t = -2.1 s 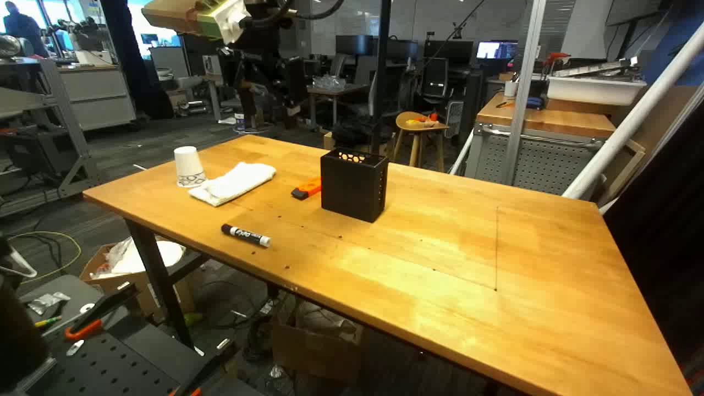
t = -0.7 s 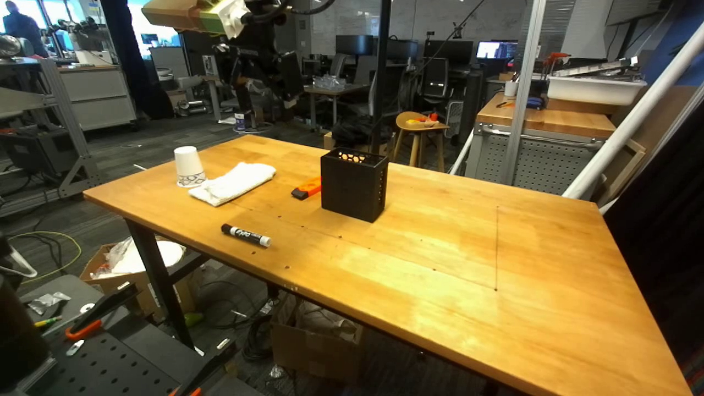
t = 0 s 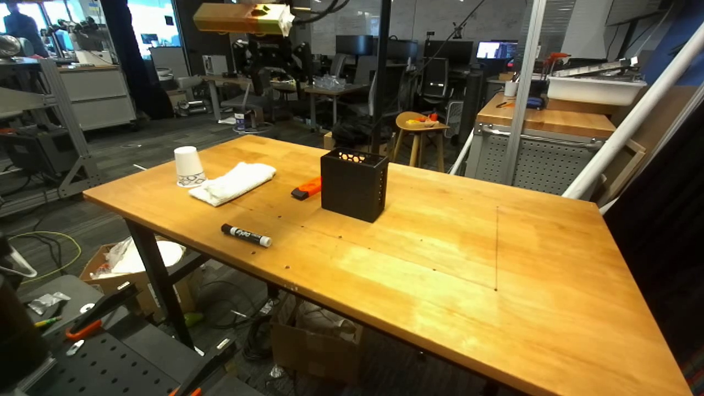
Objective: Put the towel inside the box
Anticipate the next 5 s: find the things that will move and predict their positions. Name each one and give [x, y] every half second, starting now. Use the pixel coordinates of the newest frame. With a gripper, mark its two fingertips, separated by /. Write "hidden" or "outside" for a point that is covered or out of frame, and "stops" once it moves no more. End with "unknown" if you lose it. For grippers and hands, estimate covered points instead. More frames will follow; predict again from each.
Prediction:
black perforated box: [354, 186] [354, 186] [354, 186] [354, 186] [354, 185] [355, 181] [358, 184] [356, 187] [335, 193] [308, 196] [294, 198]
gripper: [302, 99]/[262, 96] [322, 119]/[285, 117] [342, 137]/[305, 135] [344, 150]/[308, 149] [338, 159]/[317, 158] [330, 161]/[327, 160] [333, 161]/[330, 161] [334, 164]/[331, 164] [309, 166]/[306, 165] [281, 168]/[278, 166] [267, 171]/[254, 166]

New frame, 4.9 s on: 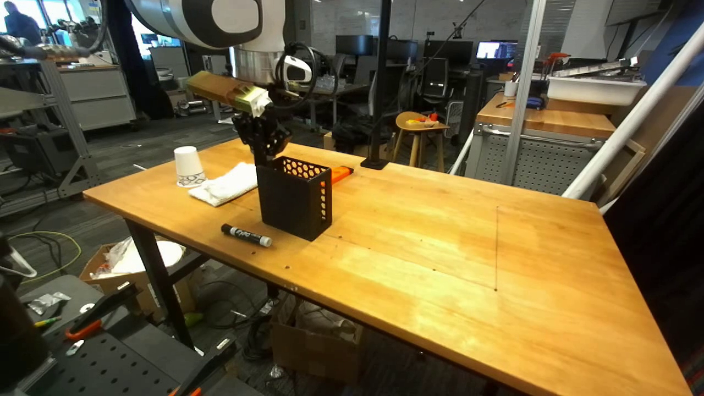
white towel: [232, 184] [232, 184] [232, 184] [232, 184] [232, 184] [232, 184] [232, 184] [232, 184] [237, 185] [245, 184] [266, 158]
gripper: [268, 170]/[261, 167] [273, 166]/[247, 157] [272, 132]/[237, 126] [247, 125]/[211, 121] [241, 133]/[205, 129] [237, 146]/[202, 144] [245, 166]/[211, 166] [255, 180]/[222, 179] [258, 187]/[232, 186] [257, 183]/[249, 183] [272, 155]/[266, 155]

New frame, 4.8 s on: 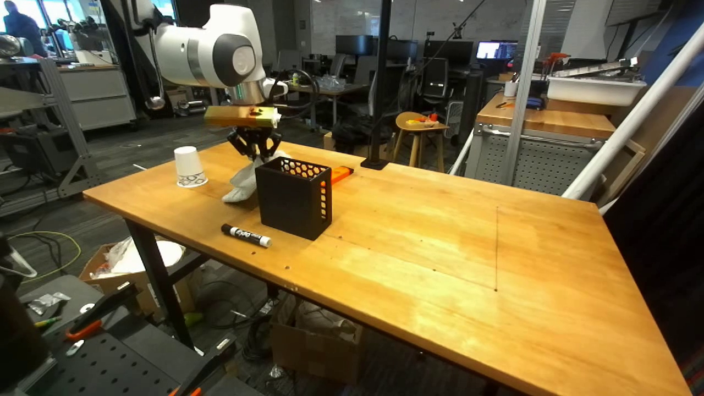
white towel: [254, 174] [285, 134] [307, 125] [318, 126] [308, 140] [299, 151] [294, 159] [292, 164] [293, 164] [291, 169] [289, 176]
gripper: [265, 170]/[258, 170] [293, 130]/[286, 130] [324, 106]/[317, 107] [329, 119]/[322, 120] [317, 133]/[310, 133] [302, 148]/[295, 148] [293, 157]/[286, 157] [293, 169]/[286, 169] [295, 174]/[288, 174] [290, 183]/[283, 182] [288, 195]/[282, 193]

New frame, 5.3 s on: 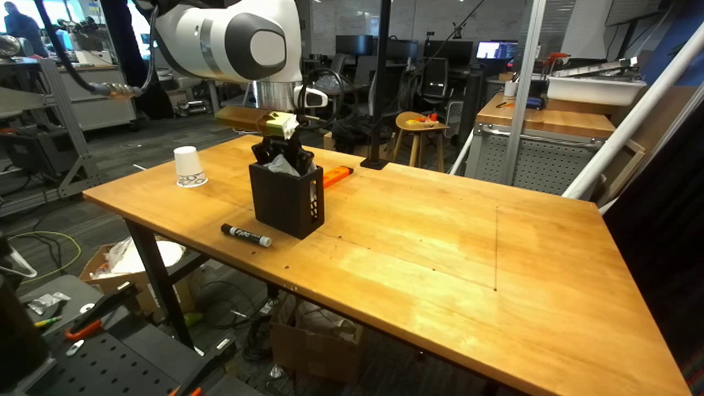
white towel: [288, 177] [288, 172] [288, 172] [291, 169] [296, 166] stops
gripper: [291, 195]/[280, 192] [299, 184]/[274, 179] [293, 180]/[276, 178] [288, 175]/[284, 175] [295, 168]/[288, 167] [304, 157]/[284, 157] [298, 151]/[297, 151] [305, 135]/[304, 135] [311, 122]/[310, 122] [313, 139]/[312, 139] [320, 139]/[319, 139]

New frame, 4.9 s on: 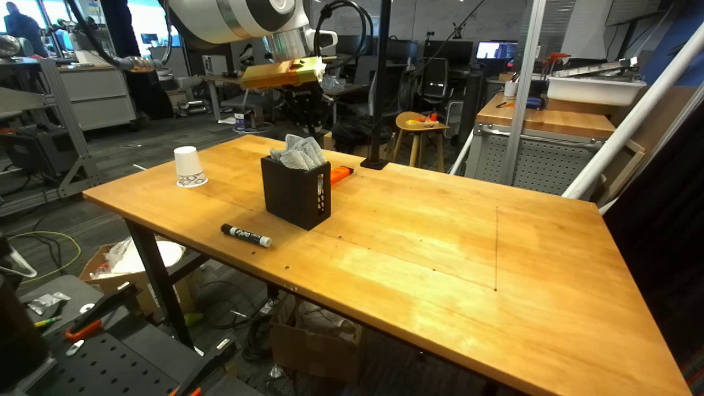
black perforated box: [296, 191] [296, 191] [295, 192] [294, 192] [288, 195] [280, 195] [274, 195] [271, 196] [274, 196] [281, 194] [282, 194]
white towel: [299, 164] [299, 164] [298, 166] [296, 169] [287, 173] [279, 176] [274, 180] [273, 189] [276, 191] [283, 191] [284, 192]
gripper: [318, 142]/[317, 142] [316, 136]/[315, 136] [305, 153]/[304, 153] [299, 157]/[298, 157] [288, 163]/[287, 164] [279, 165]/[278, 165] [275, 171]/[274, 172] [275, 183]/[273, 183] [280, 180]/[279, 180] [295, 174]/[294, 174] [294, 184]/[293, 184]

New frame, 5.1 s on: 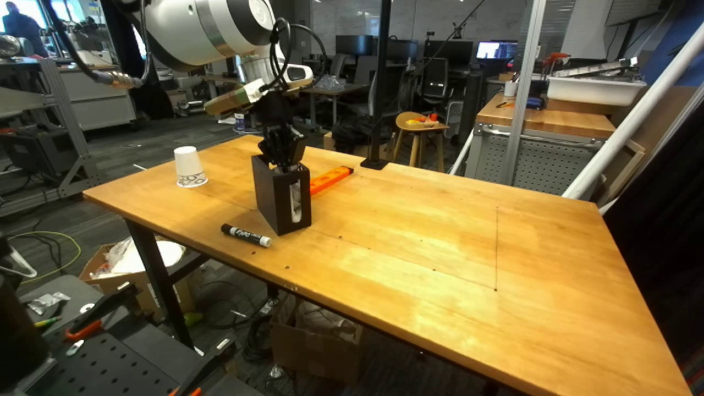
gripper: [294, 184]/[293, 184] [298, 185]/[297, 185] [311, 180]/[310, 180] [316, 179]/[315, 179] [303, 169]/[301, 169] [297, 171]/[297, 171] [301, 179]/[300, 179] [297, 197]/[296, 197] [299, 197]/[298, 197] [303, 196]/[303, 195] [307, 188]/[306, 188]

